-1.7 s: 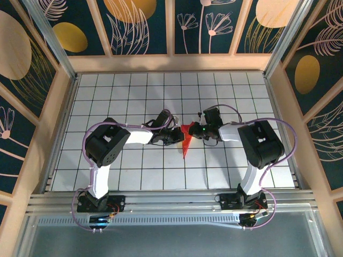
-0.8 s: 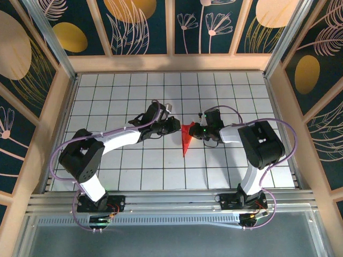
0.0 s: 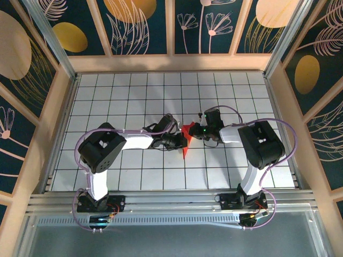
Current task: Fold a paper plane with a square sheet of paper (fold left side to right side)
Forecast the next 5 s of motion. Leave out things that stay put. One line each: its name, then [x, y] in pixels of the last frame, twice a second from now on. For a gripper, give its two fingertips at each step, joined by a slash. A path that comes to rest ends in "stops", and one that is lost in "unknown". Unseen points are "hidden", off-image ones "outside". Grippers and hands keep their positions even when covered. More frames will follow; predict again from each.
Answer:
robot's right gripper: [189, 133]/[189, 133] [189, 133]/[189, 133] [189, 133]/[189, 133] [192, 128]/[192, 128] [189, 137]/[189, 137] [189, 135]/[189, 135] [193, 130]/[193, 130] [196, 124]/[196, 124] [202, 118]/[203, 118] [191, 135]/[191, 135] [188, 138]/[188, 138]

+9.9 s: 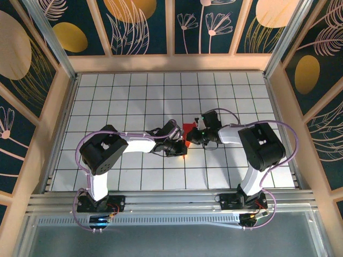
robot's right gripper: [186, 139]/[187, 139] [193, 128]/[193, 128] [189, 129]/[189, 129] [191, 127]/[192, 127] [193, 126]/[193, 126] [202, 118]/[202, 118] [186, 136]/[186, 136] [185, 140]/[185, 141] stops

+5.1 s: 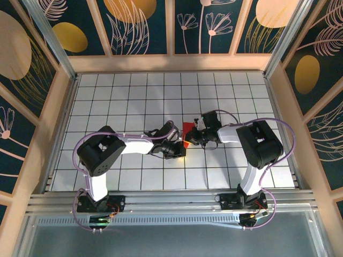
robot's left gripper: [185, 155]/[185, 155] [185, 156]/[185, 156] [181, 161]/[181, 161] [185, 145]/[185, 145] [186, 148]/[186, 148] [185, 149]/[185, 149] [185, 149]/[185, 149] [186, 145]/[186, 145] [188, 143]/[188, 143] [187, 145]/[187, 145] [184, 147]/[184, 147]
robot's right gripper: [185, 141]/[185, 141] [184, 141]/[185, 141] [184, 141]/[184, 141] [184, 140]/[184, 141] [184, 140]/[184, 140] [184, 139]/[184, 139] [189, 128]/[189, 128] stops

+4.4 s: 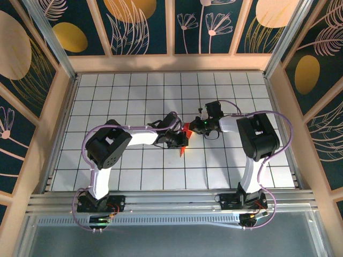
red folded paper: [186, 134] [186, 134] [186, 132] [186, 132] [186, 132] [186, 132] [187, 132] [189, 131] [189, 125] [181, 118] [175, 124]
robot's left gripper: [187, 144]/[187, 144] [185, 146]/[185, 146] [177, 140]/[179, 139] [151, 127]/[163, 124] [127, 130]/[145, 123] [119, 137]/[136, 130] [119, 138]/[136, 131] [120, 140]/[137, 133] [121, 134]/[137, 126] [133, 129]/[143, 123] [145, 128]/[151, 123]
robot's right gripper: [189, 130]/[189, 130] [189, 130]/[189, 130] [189, 125]/[190, 125] [192, 115]/[202, 116] [189, 118]/[207, 120] [172, 119]/[190, 122] [182, 132]/[195, 133] [189, 135]/[194, 136] [189, 119]/[189, 119] [189, 116]/[189, 116] [179, 127]/[179, 127]

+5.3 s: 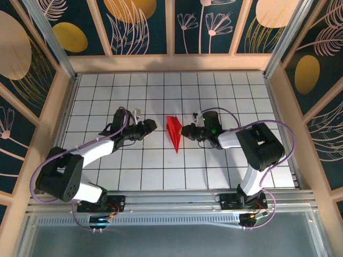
robot's left gripper: [151, 131]/[157, 126] [160, 129]/[165, 126] [164, 129]/[168, 126] [167, 128]/[167, 128] [167, 128]/[167, 128] [167, 127]/[167, 127] [167, 127]/[168, 127] [167, 127]/[168, 127] [167, 127]/[168, 127] [167, 127]/[167, 127] [159, 120]/[165, 116]
robot's right gripper: [180, 132]/[180, 132] [180, 133]/[180, 133] [180, 133]/[180, 133] [180, 134]/[180, 134] [182, 133]/[186, 135] [177, 128]/[184, 129] [170, 136]/[179, 138] [171, 137]/[178, 138] [174, 139]/[177, 139] [173, 141]/[175, 141] [175, 138]/[175, 138]

